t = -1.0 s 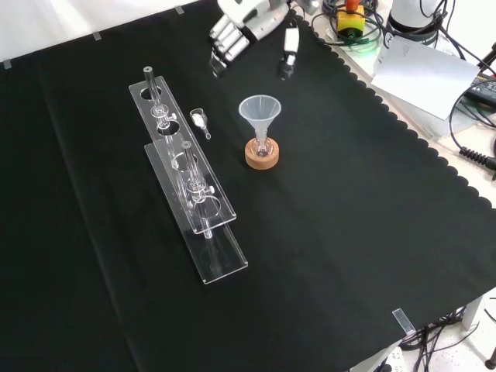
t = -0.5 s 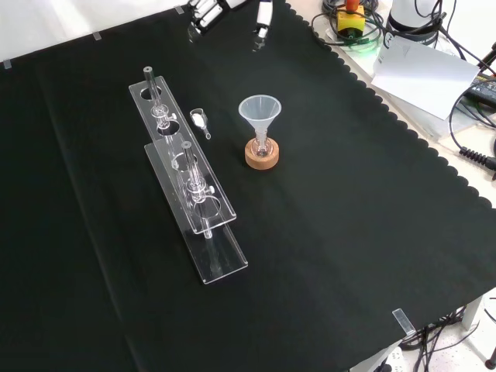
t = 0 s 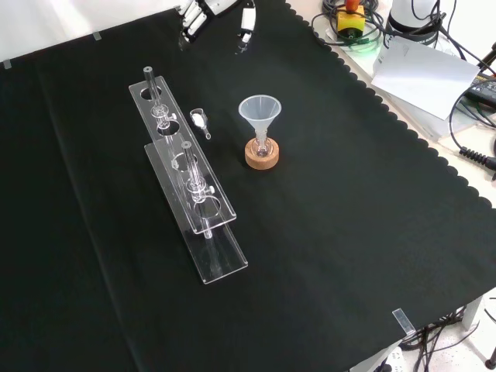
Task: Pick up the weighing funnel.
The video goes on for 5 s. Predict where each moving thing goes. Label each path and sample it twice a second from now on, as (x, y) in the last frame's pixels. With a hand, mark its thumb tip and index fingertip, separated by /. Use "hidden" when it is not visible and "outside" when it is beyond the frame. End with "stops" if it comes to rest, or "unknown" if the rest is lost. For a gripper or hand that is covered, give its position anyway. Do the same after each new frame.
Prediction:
white five-fingered robot hand: (239, 52)/(182, 49) (228, 67)/(175, 64) (221, 91)/(175, 91) (219, 106)/(177, 107) (222, 112)/(182, 113) (224, 114)/(185, 115) (221, 116)/(185, 116) (219, 119)/(186, 118) (213, 120)/(188, 119) (211, 121)/(190, 120) (212, 114)/(189, 113)

